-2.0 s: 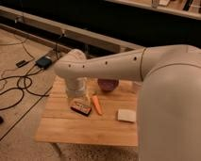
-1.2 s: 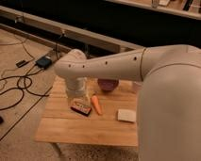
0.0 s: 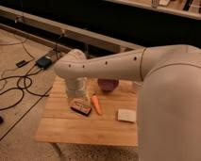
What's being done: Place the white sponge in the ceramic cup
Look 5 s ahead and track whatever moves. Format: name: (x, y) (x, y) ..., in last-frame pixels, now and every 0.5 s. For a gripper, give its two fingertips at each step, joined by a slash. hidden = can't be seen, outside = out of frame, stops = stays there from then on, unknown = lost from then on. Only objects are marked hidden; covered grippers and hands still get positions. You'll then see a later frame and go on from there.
robot's right gripper: (71, 107)/(90, 104) (71, 107)/(90, 104) (71, 107)/(90, 104) (80, 109)/(99, 109) (90, 114)/(110, 115) (99, 119)/(118, 115) (100, 115)/(118, 111) (98, 111)/(116, 114) (98, 111)/(116, 115) (98, 111)/(116, 115) (90, 119)/(108, 116)

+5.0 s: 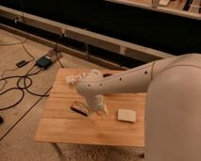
robot's right gripper: (90, 119)/(108, 116) (98, 125)/(113, 114) (99, 123)/(111, 109) (102, 123)/(112, 107) (102, 123)/(112, 107) (106, 129)/(117, 115) (114, 133)/(125, 118) (121, 133)/(130, 117) (121, 133)/(129, 117) (117, 132)/(125, 116) (117, 126)/(123, 110)

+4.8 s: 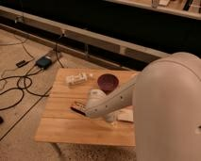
white sponge: (127, 116) (127, 116) (127, 116) (127, 116) (127, 116) (127, 115) (127, 108) (128, 94) (128, 84) (129, 77) (130, 75)
robot's right gripper: (115, 128)/(123, 112) (121, 124)/(127, 107) (124, 120)/(127, 104) (122, 122)/(124, 107) (122, 124)/(123, 108) (122, 119)/(122, 113) (122, 112)/(123, 111) (124, 98)/(124, 97) (123, 85)/(123, 84) (122, 80)/(122, 79) (123, 77)/(123, 76)

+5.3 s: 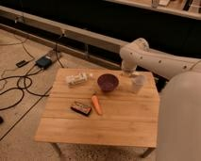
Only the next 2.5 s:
white sponge: (130, 74) (132, 74) (134, 73) (135, 74) (136, 75) (136, 77)
robot's right gripper: (125, 76)/(125, 75) (128, 77)/(128, 76) (129, 75)/(129, 74) (130, 77)/(130, 76) (131, 77)/(131, 76) (131, 79)/(131, 77)

